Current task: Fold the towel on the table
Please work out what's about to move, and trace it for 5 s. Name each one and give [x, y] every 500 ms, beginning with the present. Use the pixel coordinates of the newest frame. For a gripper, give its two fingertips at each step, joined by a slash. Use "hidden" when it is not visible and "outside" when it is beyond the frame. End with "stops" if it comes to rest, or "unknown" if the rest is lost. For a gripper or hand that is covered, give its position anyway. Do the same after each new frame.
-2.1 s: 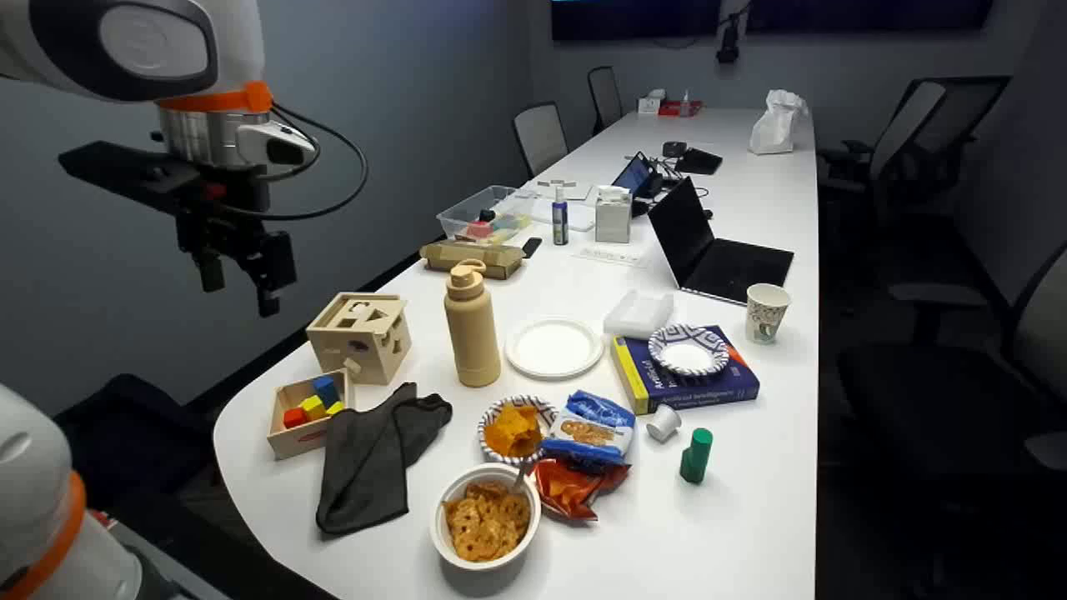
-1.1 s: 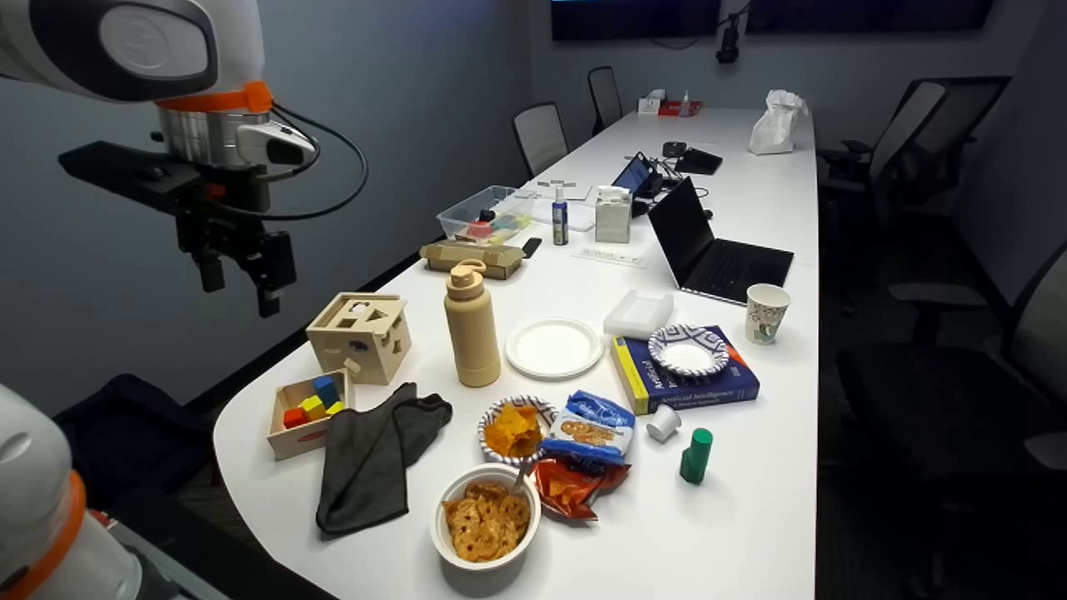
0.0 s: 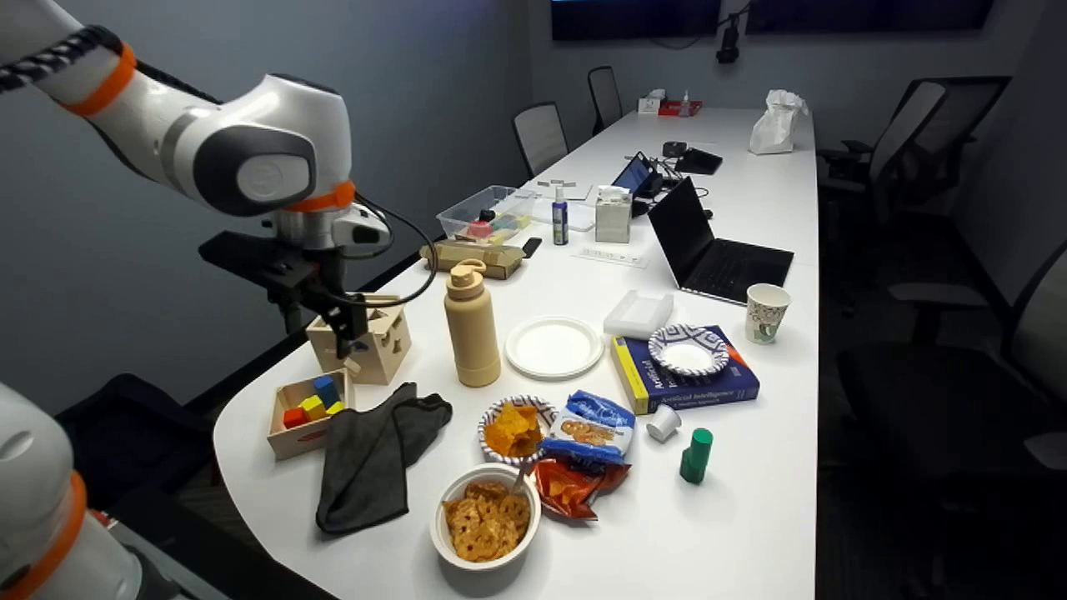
dark grey towel: [375, 455] [375, 455] [375, 455] [374, 455] [374, 455] [371, 452] [368, 447] [358, 430] [342, 406] [328, 391] [319, 413]
gripper: [343, 354]/[296, 333] [374, 393]/[334, 368] [387, 424]/[352, 397] [385, 456]/[353, 426] [379, 461]/[355, 438] [369, 455]/[363, 449] [366, 434]/[364, 432] [350, 409]/[349, 408] [342, 370]/[341, 369] [332, 354]/[331, 352] [293, 383]/[293, 381]

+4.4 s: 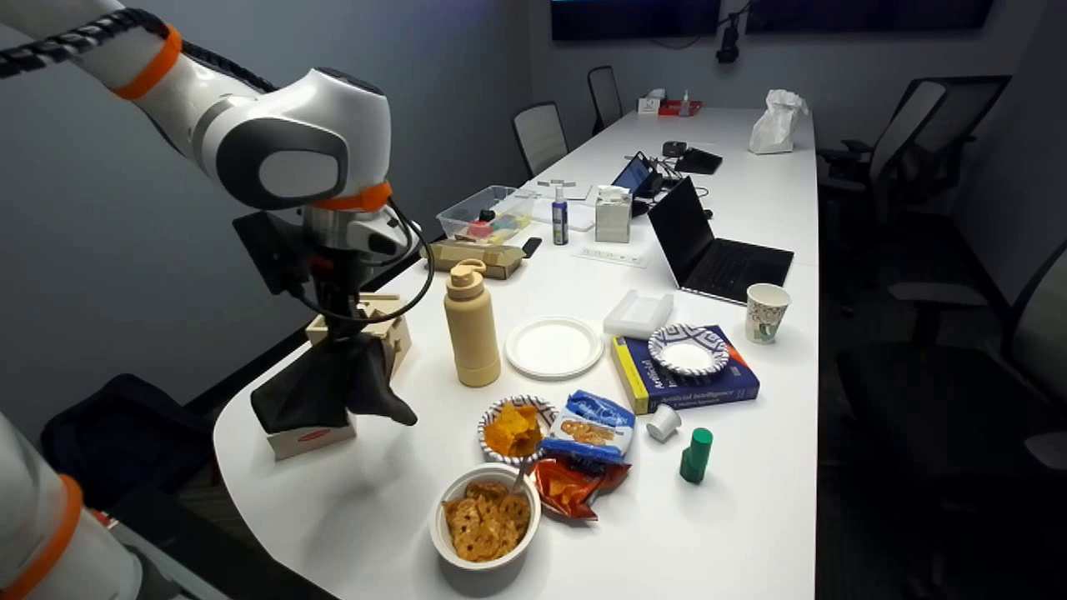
dark grey towel: [330, 387] [321, 409] [311, 430] [328, 444] [350, 454] [371, 450] [382, 447] [392, 444] [403, 441] [413, 440] [413, 440]
gripper: [338, 350]/[337, 349] [295, 379]/[294, 377] [316, 398]/[315, 396] [338, 412]/[337, 410] [355, 421]/[353, 420] [380, 414]/[379, 413] [405, 411]/[404, 410] [417, 413]/[414, 409] [437, 402]/[426, 380] [445, 397]/[429, 365] [396, 416]/[380, 381]

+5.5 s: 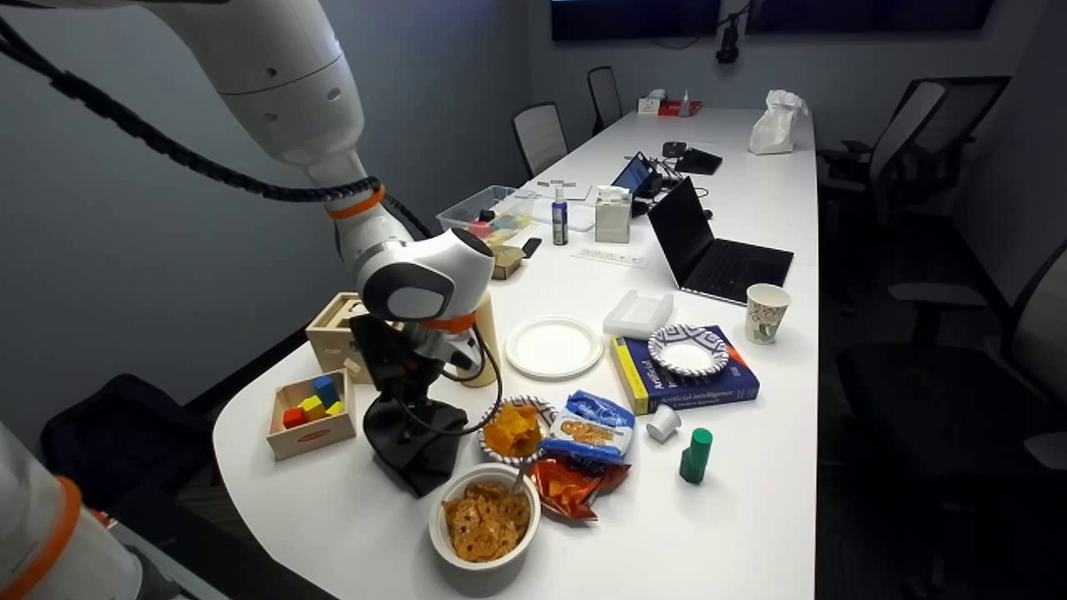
gripper: [402, 442]/[385, 404] [412, 467]/[395, 432] [406, 461]/[400, 449] [403, 437]/[402, 436] [390, 433]/[390, 432] [397, 452]/[396, 450] [401, 462]/[398, 447] [382, 455]/[373, 416] [360, 439]/[345, 403] [386, 423]/[361, 398] [397, 424]/[370, 404]

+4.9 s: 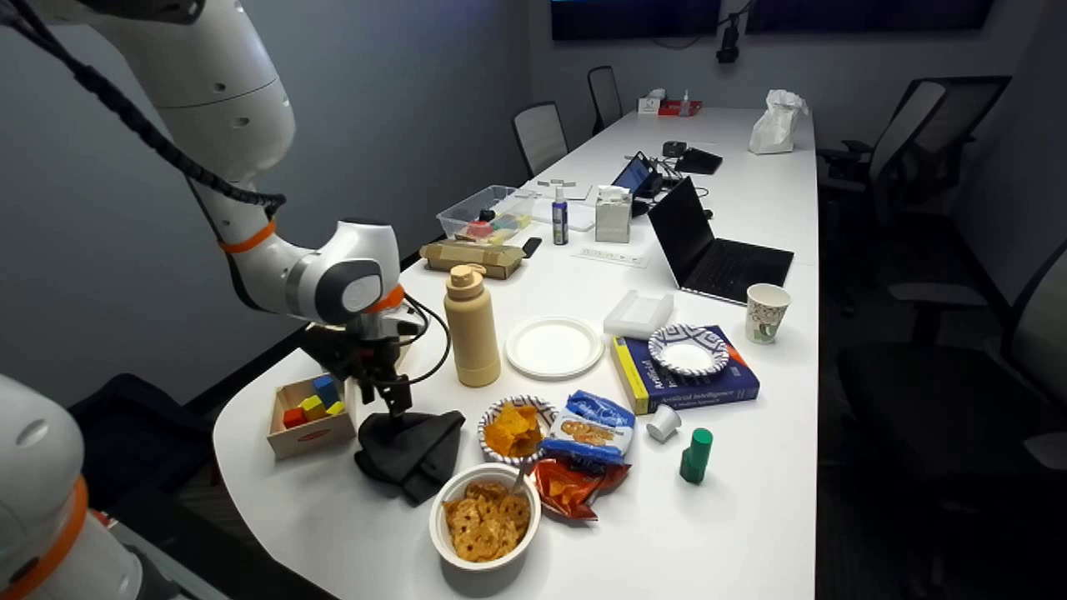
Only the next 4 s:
dark grey towel: [410, 452] [409, 451] [398, 448] [388, 444] [391, 445] [396, 449] stops
gripper: [396, 424]/[369, 403] [394, 428]/[377, 416] [368, 430]/[367, 429] [352, 414]/[351, 414] [366, 413]/[366, 412] [388, 432]/[387, 431] [371, 446]/[370, 445] [370, 465]/[368, 464] [381, 475]/[360, 457]

